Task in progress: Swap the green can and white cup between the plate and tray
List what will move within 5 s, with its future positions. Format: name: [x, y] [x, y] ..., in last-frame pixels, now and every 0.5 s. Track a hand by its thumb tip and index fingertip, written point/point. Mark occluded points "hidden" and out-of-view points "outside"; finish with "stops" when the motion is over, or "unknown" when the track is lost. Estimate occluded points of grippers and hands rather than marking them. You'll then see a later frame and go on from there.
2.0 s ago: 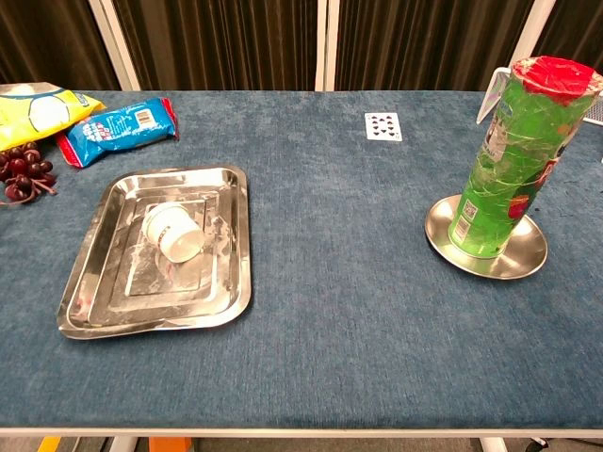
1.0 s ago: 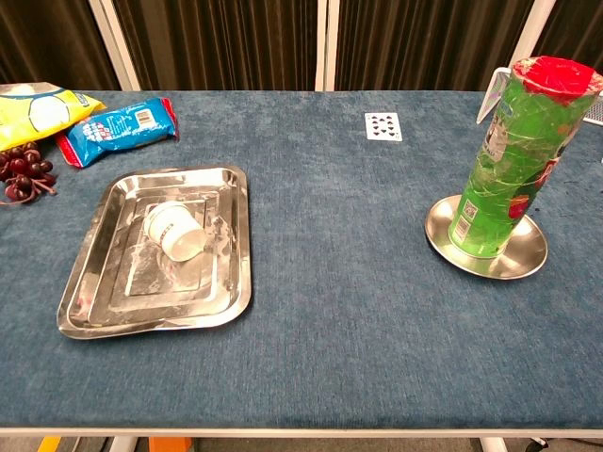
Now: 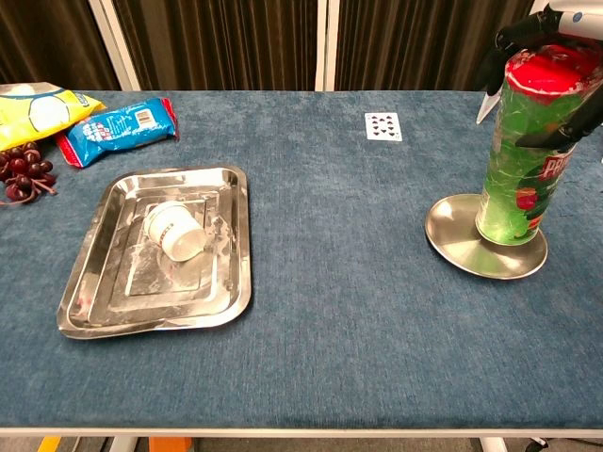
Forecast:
green Pringles can: [532, 146] [478, 81] [360, 89] [318, 109] [312, 116] stops
left hand: outside outside outside outside outside [19, 255]/[57, 144] [91, 266]/[129, 158] [155, 268]/[185, 166] [181, 260]/[202, 170] [197, 258]/[210, 196] [202, 250]/[208, 214]
right hand: [515, 143]/[476, 89] [469, 61]/[443, 8] [344, 68]/[322, 25] [298, 93]/[272, 46] [310, 93]/[294, 15] outside outside outside outside outside outside

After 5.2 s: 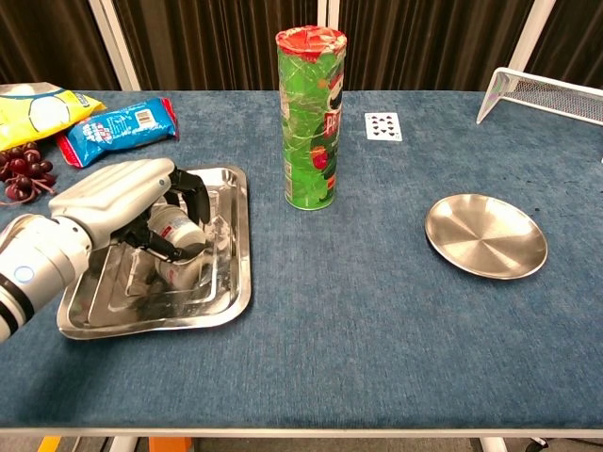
green Pringles can: [311, 117] [311, 117] [311, 117] [311, 117] [311, 117] [311, 117] [311, 117] [311, 117] [311, 117] [308, 116] [272, 86]
white cup: [176, 233] [206, 216] [265, 221] [349, 255] stops
left hand: [204, 247]/[206, 221] [235, 233]/[236, 207] [293, 242]/[297, 214] [374, 280]/[383, 250] [316, 254]/[346, 181] [208, 136]/[218, 67] [184, 65]/[183, 0] [263, 94]/[288, 5] [282, 119]/[346, 27] [293, 112]/[338, 38] [258, 75]/[297, 8]

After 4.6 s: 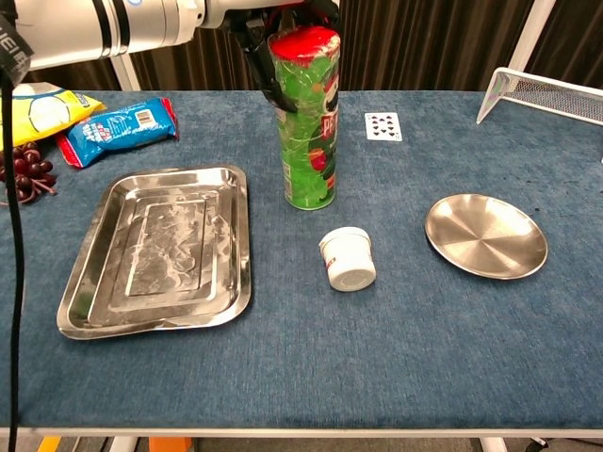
green Pringles can: [307, 116] [263, 79] [172, 115] [167, 137] stops
white cup: [348, 258] [348, 258] [348, 258] [348, 258] [348, 258] [348, 258] [348, 258] [348, 258] [348, 258] [345, 252] [366, 235]
left hand: [296, 110]/[335, 40] [249, 66]/[287, 0] [156, 109]/[195, 30] [146, 131]/[202, 66] [112, 100]/[163, 25] outside outside outside outside outside outside
right hand: outside outside outside outside outside outside [497, 266]/[432, 135] [412, 285]/[353, 168] [364, 292]/[312, 184] [355, 281]/[309, 188] [376, 259]/[337, 178]

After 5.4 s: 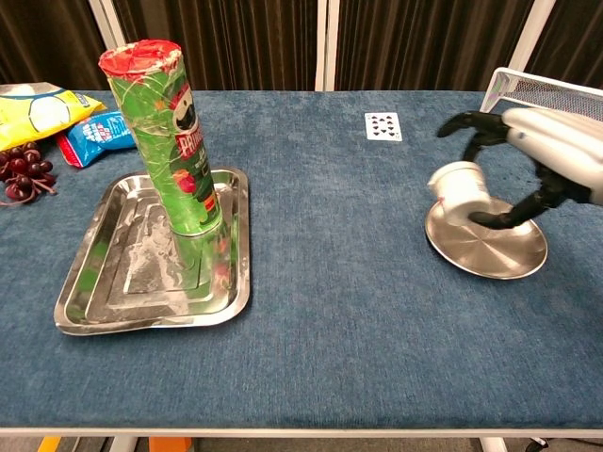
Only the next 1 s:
white cup: [461, 192] [496, 228] [507, 227]
right hand: [469, 217]/[438, 135] [511, 249]/[472, 152] outside

